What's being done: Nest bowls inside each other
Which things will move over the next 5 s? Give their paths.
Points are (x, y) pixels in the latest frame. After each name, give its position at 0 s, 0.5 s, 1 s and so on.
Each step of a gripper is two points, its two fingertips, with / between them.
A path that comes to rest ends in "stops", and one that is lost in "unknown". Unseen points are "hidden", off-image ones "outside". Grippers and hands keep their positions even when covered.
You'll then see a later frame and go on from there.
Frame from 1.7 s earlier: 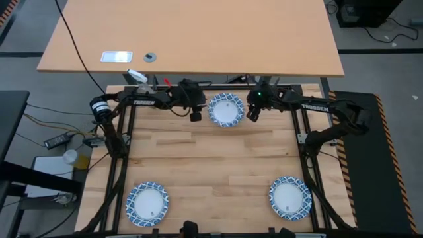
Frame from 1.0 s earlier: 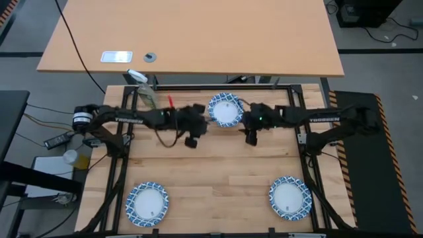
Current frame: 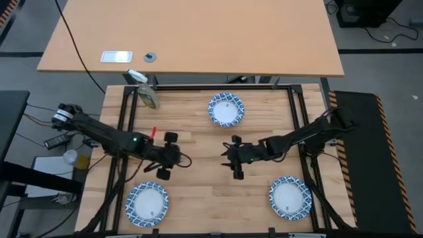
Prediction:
blue patterned paper bowl: (147, 204) (147, 204) (147, 204) (147, 204) (147, 204) (146, 203) (161, 195) (176, 184) (190, 164) (204, 143) (218, 119)
robot's left gripper: (182, 154)/(181, 161) (162, 163)/(161, 171) (146, 175)/(146, 184) (142, 178)/(142, 187) (142, 178)/(143, 188) (143, 181)/(143, 186) (153, 177)/(154, 179) (164, 170)/(165, 171) (176, 160)/(177, 161) (191, 138)/(192, 140) (206, 106)/(207, 108)
robot's right gripper: (221, 163)/(221, 155) (219, 166)/(219, 158) (214, 172)/(214, 164) (200, 183)/(199, 174) (201, 184)/(199, 175) (199, 184)/(197, 176) (195, 186)/(192, 178) (203, 183)/(200, 175) (205, 187)/(204, 179) (217, 168)/(217, 160) (231, 134)/(234, 127)

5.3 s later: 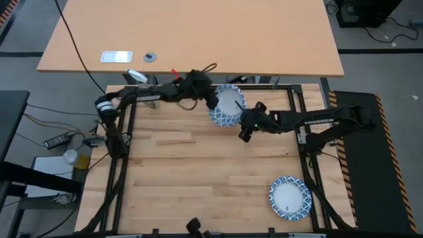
blue patterned paper bowl: (227, 103) (224, 108) (223, 109) (221, 112) stops
robot's left gripper: (215, 91)/(216, 93) (214, 95)/(215, 97) (212, 93)/(213, 95) (210, 99)/(211, 101) (214, 91)/(217, 98) (221, 106)/(222, 115) (221, 110)/(222, 117) (221, 107)/(222, 114) (215, 112)/(216, 118) (201, 134)/(202, 141) (199, 139)/(200, 146)
robot's right gripper: (239, 123)/(243, 116) (242, 122)/(246, 116) (242, 122)/(246, 116) (240, 122)/(244, 116) (242, 125)/(245, 118) (244, 137)/(246, 130) (242, 139)/(244, 132) (241, 138)/(243, 131) (235, 128)/(238, 122) (220, 116)/(223, 110) (222, 121)/(225, 116)

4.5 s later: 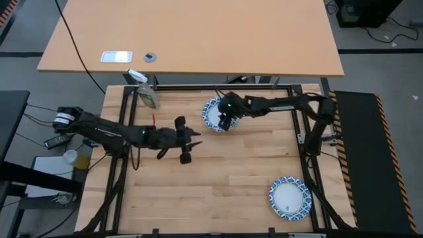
robot's left gripper: (201, 134)/(202, 141) (199, 139)/(200, 146) (199, 139)/(200, 146) (203, 142)/(204, 149) (207, 144)/(207, 151) (204, 161)/(203, 169) (197, 169)/(195, 176) (193, 181)/(190, 188) stops
robot's right gripper: (220, 116)/(223, 110) (222, 121)/(225, 116) (225, 119)/(228, 112) (240, 149)/(242, 141) (240, 158)/(243, 152) (233, 163)/(237, 158) (241, 168)/(247, 164) (252, 182)/(258, 179) (257, 202)/(264, 200) (250, 206)/(257, 205) (243, 211)/(249, 211)

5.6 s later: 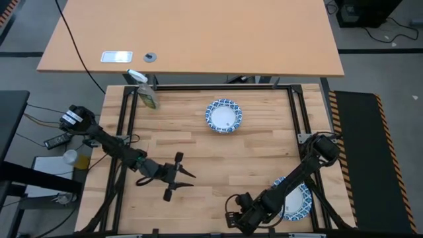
robot's right gripper: (236, 225)/(242, 225) (242, 232)/(248, 231) (248, 232)/(254, 230) (242, 224)/(246, 223) (242, 223)/(247, 222) (241, 224)/(246, 223) (243, 226)/(248, 224) (246, 224)/(250, 222) (246, 225)/(250, 223) (249, 225)/(252, 222) (260, 227)/(263, 222)

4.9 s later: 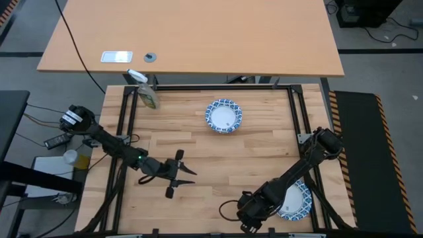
blue patterned paper bowl: (290, 198) (290, 198) (290, 198) (290, 197) (287, 192) (278, 194) (273, 195) (272, 194) (269, 193) (266, 192) (262, 188)
robot's left gripper: (197, 175)/(195, 182) (209, 175)/(208, 182) (233, 186)/(232, 193) (237, 178)/(237, 185) (241, 176)/(241, 184) (248, 180)/(248, 187) (244, 183)/(243, 190) (248, 191)/(247, 198) (245, 187)/(244, 194) (246, 187)/(245, 194) (244, 184)/(243, 190)
robot's right gripper: (256, 228)/(258, 223) (282, 199)/(285, 195) (291, 183)/(294, 176) (292, 182)/(294, 173) (291, 179)/(294, 172) (280, 179)/(284, 173) (295, 183)/(296, 176) (300, 200)/(300, 193) (291, 202)/(292, 194) (287, 200)/(288, 192) (282, 196)/(283, 189)

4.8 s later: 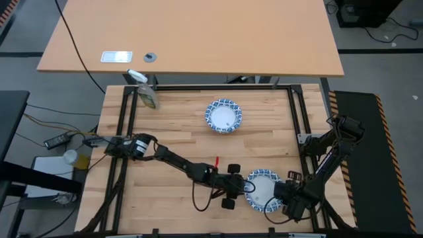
blue patterned paper bowl: (264, 190) (259, 185) (253, 178) (250, 173) (246, 165) (240, 150) (232, 131) (227, 111) (223, 115) stops
robot's left gripper: (245, 186)/(244, 193) (243, 180)/(242, 187) (236, 174)/(235, 181) (232, 172)/(231, 178) (231, 163)/(231, 169) (226, 149)/(225, 155) (215, 129)/(216, 135) (212, 111)/(213, 117) (205, 111)/(206, 117) (209, 112)/(209, 118) (210, 113)/(210, 118)
robot's right gripper: (284, 198)/(286, 191) (277, 193)/(279, 186) (273, 187)/(275, 180) (270, 180)/(272, 173) (265, 171)/(267, 164) (256, 156)/(258, 149) (250, 135)/(252, 129) (243, 115)/(246, 109) (246, 115)/(248, 109) (243, 117)/(246, 111) (240, 119)/(243, 113)

